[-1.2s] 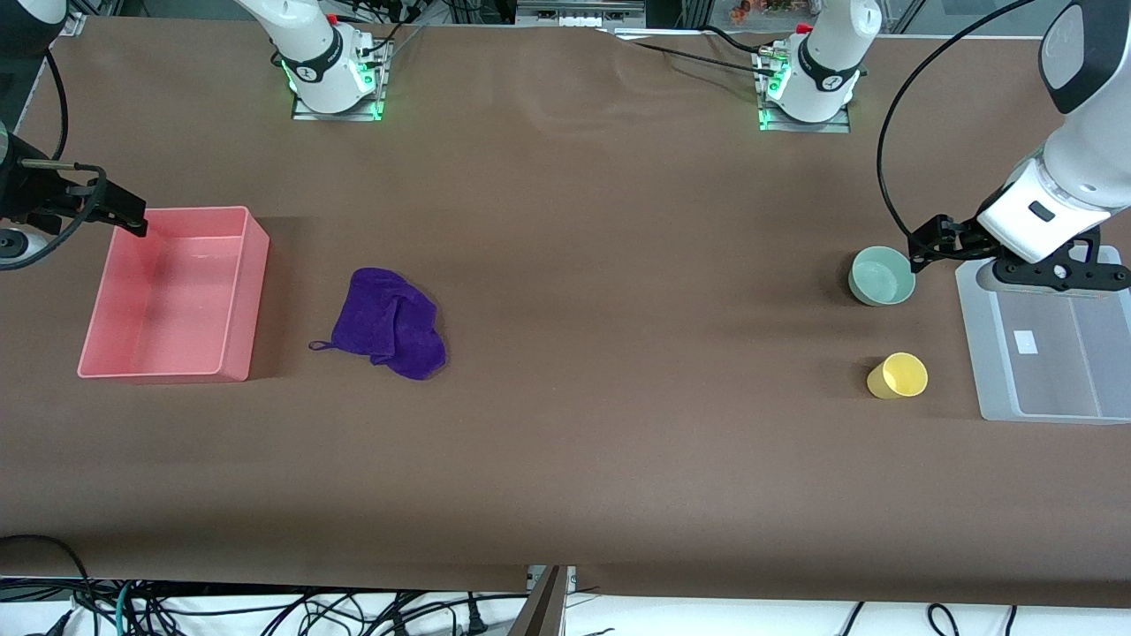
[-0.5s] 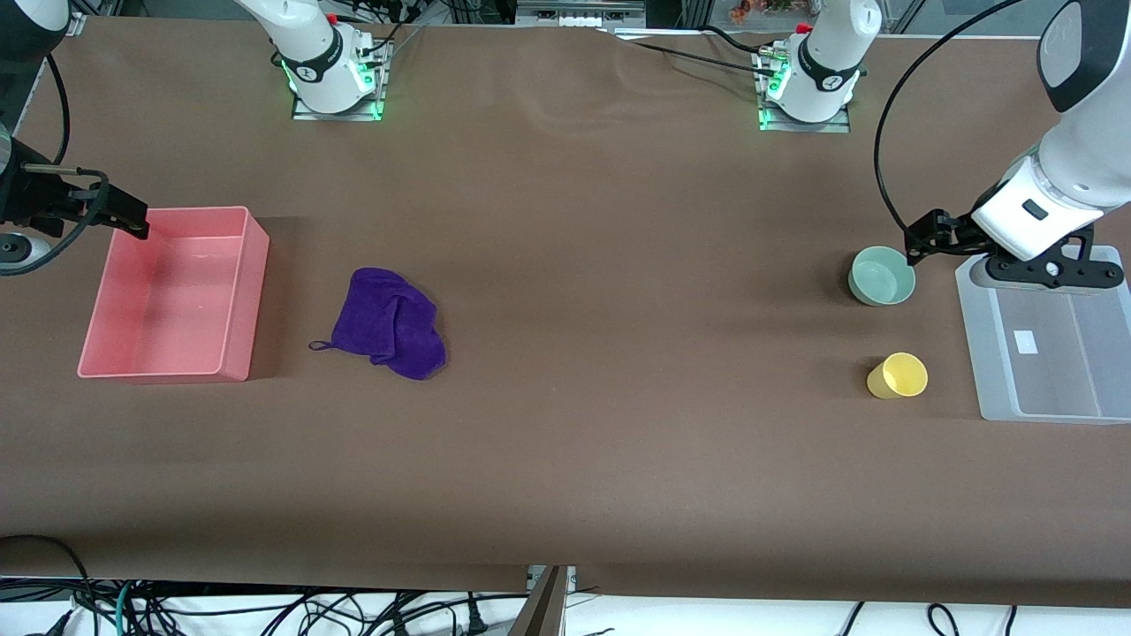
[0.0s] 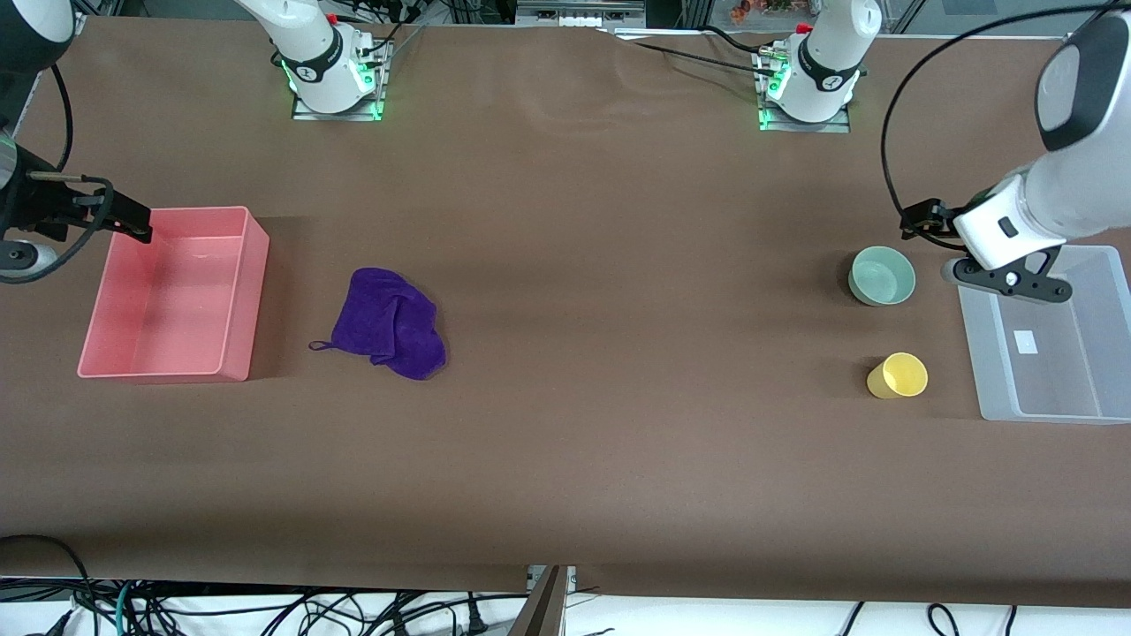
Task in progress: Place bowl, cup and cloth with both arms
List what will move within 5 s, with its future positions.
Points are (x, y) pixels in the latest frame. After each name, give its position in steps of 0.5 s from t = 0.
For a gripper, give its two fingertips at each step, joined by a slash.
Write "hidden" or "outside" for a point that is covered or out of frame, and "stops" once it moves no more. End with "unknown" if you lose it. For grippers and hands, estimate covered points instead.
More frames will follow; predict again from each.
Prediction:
purple cloth: (389, 323) (389, 323) (389, 323) (391, 323) (357, 314) (256, 288) (155, 262) (150, 265) (176, 278) (194, 286) (194, 286)
green bowl: (880, 276) (880, 276) (880, 276) (879, 278) (901, 286) (964, 299) (1026, 311) (1039, 318) (1036, 323) (1034, 327) hidden
robot's left gripper: (907, 233)/(970, 247) (925, 259)/(974, 284) (893, 281)/(935, 306) (887, 291)/(909, 306) (903, 297)/(904, 299) (990, 287)/(992, 289) (1077, 318)/(1080, 320) (1061, 341)/(1079, 353) (1048, 336)/(1102, 369) (916, 364)/(963, 381) (899, 383)/(917, 389)
robot's right gripper: (67, 233)/(144, 235) (165, 286)/(229, 282) (312, 342)/(363, 332) (379, 336)/(423, 327) (393, 337)/(405, 334) (320, 326)/(325, 325) (127, 269)/(133, 267) (140, 267)/(145, 265) (124, 283)/(155, 271) (77, 252)/(141, 236) (47, 249)/(122, 242)

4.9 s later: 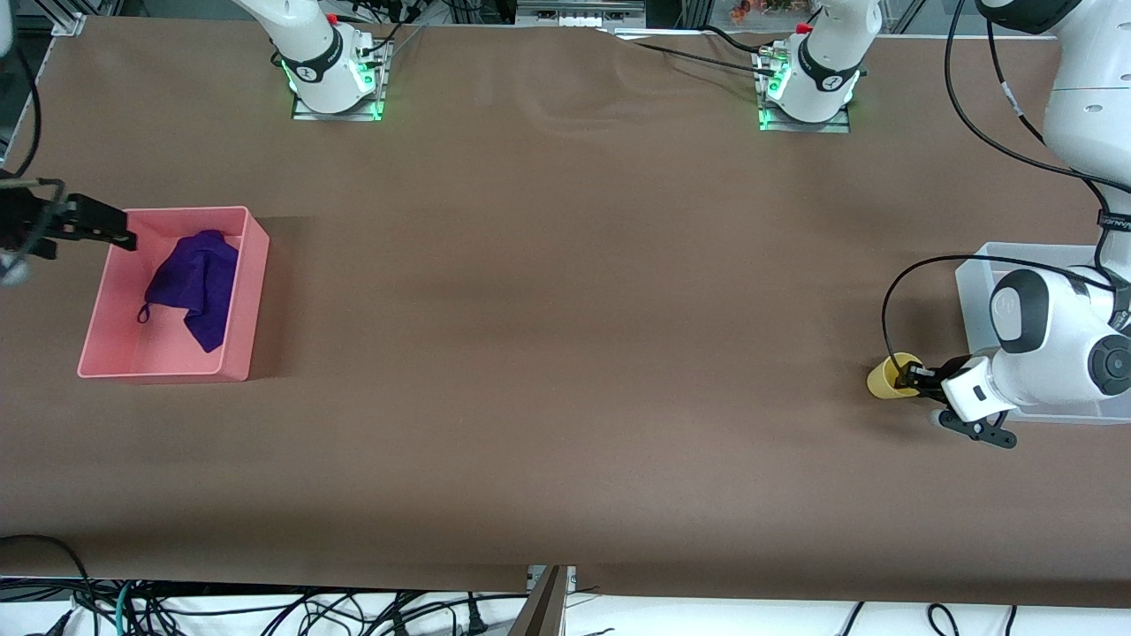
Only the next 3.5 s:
yellow cup: (898, 376) (963, 354) (1027, 332) (1058, 322) (1043, 330) stops
robot's left gripper: (897, 382)/(919, 389) (917, 384)/(919, 384) (1048, 344)/(1050, 345) (1079, 335)/(1081, 336) (1062, 335)/(1077, 344) (1041, 308)/(1100, 337) (987, 285)/(1053, 314) (943, 275)/(1012, 289)
robot's right gripper: (56, 250)/(130, 243) (31, 234)/(109, 228) (41, 237)/(119, 230) stops

